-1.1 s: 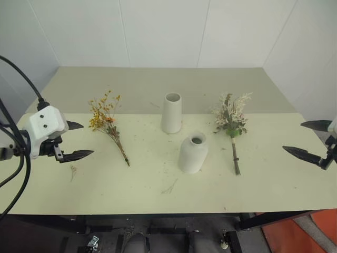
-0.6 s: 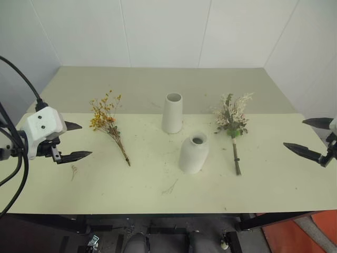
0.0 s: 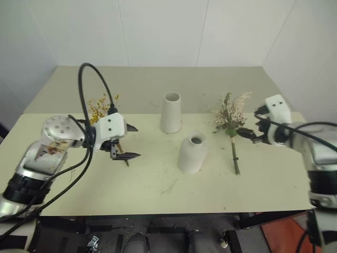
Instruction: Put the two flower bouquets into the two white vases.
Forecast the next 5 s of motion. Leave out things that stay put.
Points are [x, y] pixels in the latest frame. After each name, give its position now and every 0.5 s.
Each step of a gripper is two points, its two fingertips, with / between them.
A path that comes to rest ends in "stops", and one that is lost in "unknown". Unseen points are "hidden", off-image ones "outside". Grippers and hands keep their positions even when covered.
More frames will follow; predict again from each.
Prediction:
pink rose and cream bouquet: [232, 125] [231, 126] [224, 112] [208, 47] [186, 26] [181, 31] [178, 36] [172, 42] [165, 48] [165, 52] [167, 57]
yellow sunflower bouquet: [108, 123] [108, 123] [107, 124] [100, 125] [100, 125] [100, 125] [100, 125] [100, 125] [100, 125] [102, 125] [105, 124]
left gripper: [138, 130]/[141, 155] [140, 136]/[142, 160] [136, 140]/[138, 164] [129, 138]/[132, 161] [111, 133]/[116, 156] [103, 132]/[113, 156] [103, 132]/[112, 157] [102, 132]/[112, 156] [101, 132]/[110, 155] [101, 130]/[113, 151] [104, 132]/[122, 147]
right gripper: [254, 112]/[236, 131] [240, 121]/[231, 141] [232, 110]/[228, 127] [213, 66]/[209, 69] [184, 33]/[181, 34] [179, 41]/[175, 41] [176, 50]/[172, 50] [173, 58]/[166, 59] [171, 63]/[158, 65] [180, 70]/[166, 77] [201, 83]/[189, 99]

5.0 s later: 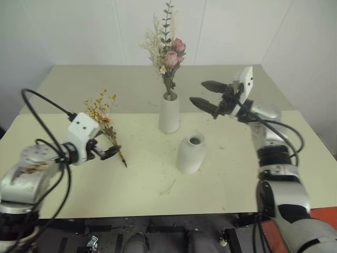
pink rose and cream bouquet: [167, 57] [167, 57] [170, 57] [174, 57] [175, 57] [178, 58] [173, 58] stops
yellow sunflower bouquet: [105, 124] [105, 124] [110, 123] [111, 122] [92, 59] [166, 24] [206, 47] [210, 58] [207, 82] [189, 105] [193, 109]
left gripper: [104, 132]/[122, 147] [107, 141]/[122, 147] [114, 137]/[128, 140] [117, 137]/[121, 138] [101, 83]/[106, 85] [174, 36]/[178, 37] [211, 75]/[214, 77] [211, 100]/[213, 104] [211, 110]/[215, 116] [196, 117]/[203, 131] [156, 109]/[164, 127]
right gripper: [201, 83]/[189, 99] [211, 98]/[204, 120] [216, 104]/[209, 128] [219, 106]/[211, 128] [235, 106]/[224, 130] [265, 138]/[254, 163] [292, 151]/[275, 174] [293, 148]/[275, 171] [294, 145]/[276, 169] [295, 142]/[276, 166] [295, 135]/[277, 158]

